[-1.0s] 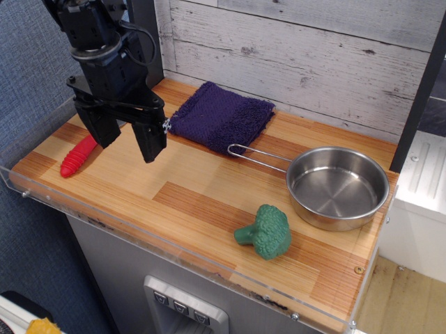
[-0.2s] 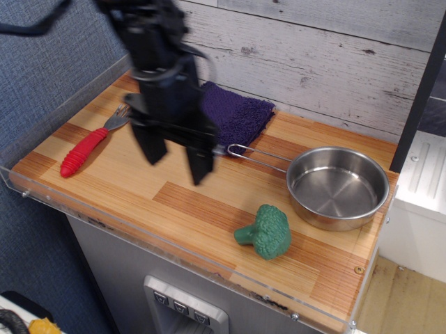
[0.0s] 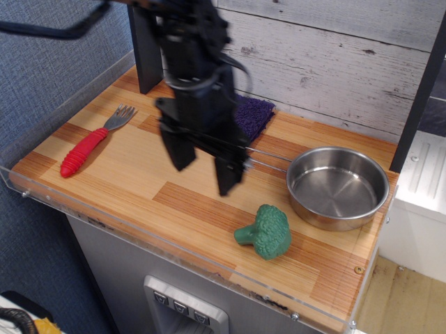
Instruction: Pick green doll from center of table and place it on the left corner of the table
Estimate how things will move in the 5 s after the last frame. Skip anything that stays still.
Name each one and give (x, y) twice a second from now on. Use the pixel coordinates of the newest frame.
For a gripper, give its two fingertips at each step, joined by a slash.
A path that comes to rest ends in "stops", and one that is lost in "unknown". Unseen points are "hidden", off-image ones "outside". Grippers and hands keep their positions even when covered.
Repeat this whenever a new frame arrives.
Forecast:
green toy broccoli: (266, 232) (263, 233) (260, 234) (234, 192) (208, 151) (190, 102) (197, 97) (193, 101) (184, 83) (187, 75) (214, 84)
black robot gripper: (181, 169)/(224, 194) (205, 201)/(247, 231) (229, 233)/(269, 269) (204, 195)/(246, 227) (179, 157)/(224, 184) (164, 107)/(206, 128) (172, 106)/(213, 116) (169, 112)/(209, 120) (159, 95)/(202, 103) (162, 86)/(204, 96) (189, 89)/(230, 108)

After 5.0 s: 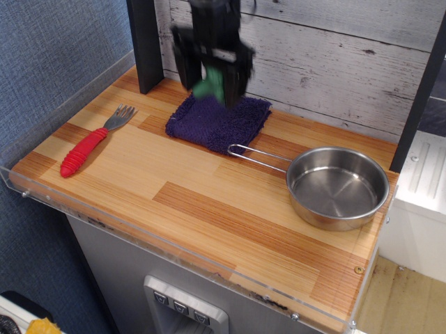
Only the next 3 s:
green toy broccoli: (214, 84) (197, 83) (169, 83) (200, 89) (187, 83) (196, 83) (199, 81)
black robot gripper: (189, 89)/(230, 108) (172, 92)/(214, 104) (145, 94)/(187, 104) (177, 98)/(216, 111) (167, 95)/(202, 104) (173, 92)/(211, 105) (174, 88)/(215, 105)

